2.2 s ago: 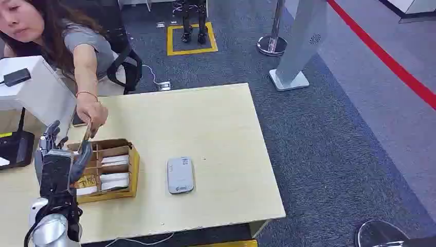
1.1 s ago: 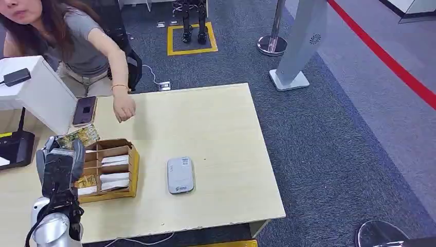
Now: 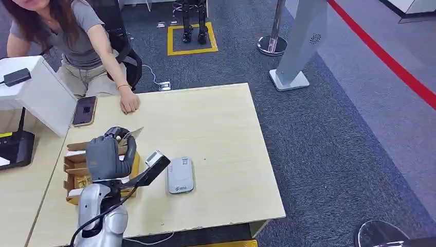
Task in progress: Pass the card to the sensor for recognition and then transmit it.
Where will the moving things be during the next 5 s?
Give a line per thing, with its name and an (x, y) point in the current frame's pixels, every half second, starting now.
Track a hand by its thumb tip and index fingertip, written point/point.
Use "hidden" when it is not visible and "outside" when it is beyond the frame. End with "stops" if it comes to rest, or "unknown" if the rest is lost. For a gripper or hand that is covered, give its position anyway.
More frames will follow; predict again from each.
yellow-green printed card: (131, 135) hidden hidden hidden (185, 166) (142, 142) (87, 112) (77, 122) (93, 115) (113, 105) (114, 106)
robot hand: (131, 138)/(126, 132) (154, 148)/(153, 142) (174, 160)/(176, 152) (182, 169)/(186, 162) (184, 169)/(188, 161) (141, 144)/(138, 138) (87, 114)/(74, 109) (72, 126)/(62, 121) (74, 127)/(56, 115) (75, 132)/(44, 109) (69, 148)/(34, 121)
human hand: (121, 108)/(125, 113) (121, 108)/(125, 113) (121, 108)/(125, 113) (121, 108)/(125, 113) (121, 108)/(125, 113) (105, 96)/(117, 106) (85, 81)/(107, 96) (79, 104)/(91, 109) (93, 102)/(98, 106) (102, 95)/(109, 99) (97, 98)/(102, 105)

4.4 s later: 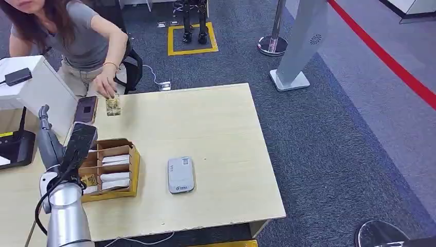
robot hand: (76, 129)/(46, 106) (70, 145)/(36, 118) (65, 161)/(25, 131) (59, 177)/(14, 143) (69, 186)/(34, 151) (78, 194)/(51, 157) (81, 196)/(55, 159) (87, 200)/(63, 163) (96, 202)/(75, 165) (103, 203)/(84, 166) (107, 204)/(89, 166)
human hand: (104, 94)/(110, 98) (98, 98)/(104, 104) (93, 101)/(97, 111) (87, 104)/(90, 117) (90, 102)/(90, 113) (92, 100)/(89, 110) (91, 104)/(90, 115) (92, 103)/(90, 113) (90, 97)/(91, 108) (78, 78)/(78, 85) (61, 50)/(57, 49)

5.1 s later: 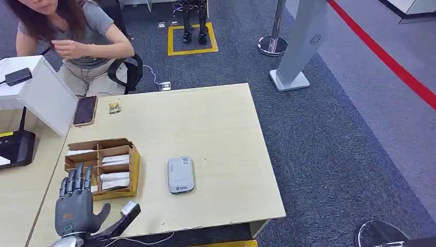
gold card packet: (114, 184) (114, 184) (114, 184) (114, 184) (114, 184) (114, 184) (114, 184) (114, 184) (114, 184) (114, 184) (109, 162)
robot hand: (108, 204)/(90, 166) (111, 207)/(95, 169) (116, 205)/(103, 167) (120, 203)/(109, 164) (118, 203)/(108, 165) (115, 203)/(104, 164) (113, 200)/(103, 161) (114, 198)/(105, 161) (111, 193)/(106, 169) (108, 189)/(107, 176) (102, 167)/(102, 157)
human hand: (57, 45)/(52, 42) (47, 17)/(38, 13) (44, 6)/(33, 1) (53, 45)/(49, 46) (63, 74)/(62, 79) (69, 79)/(67, 84) (70, 80)/(69, 85) (70, 80)/(69, 85) (71, 80)/(69, 86) (71, 80)/(70, 86) (70, 73)/(68, 78)

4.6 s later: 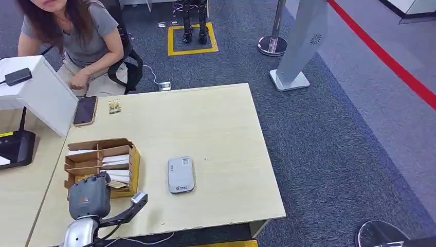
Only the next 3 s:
gold card packet: (114, 184) (108, 157) (101, 130) (85, 108) (60, 107) (90, 106) (121, 107)
robot hand: (108, 188)/(107, 177) (100, 162)/(101, 152) (93, 137)/(94, 126) (78, 115)/(79, 105) (53, 110)/(55, 102) (73, 110)/(63, 91) (93, 113)/(63, 75)
human hand: (72, 81)/(70, 86) (70, 71)/(67, 76) (69, 61)/(65, 66) (68, 58)/(64, 69) (70, 84)/(72, 103) (92, 100)/(96, 106) (123, 100)/(126, 105)

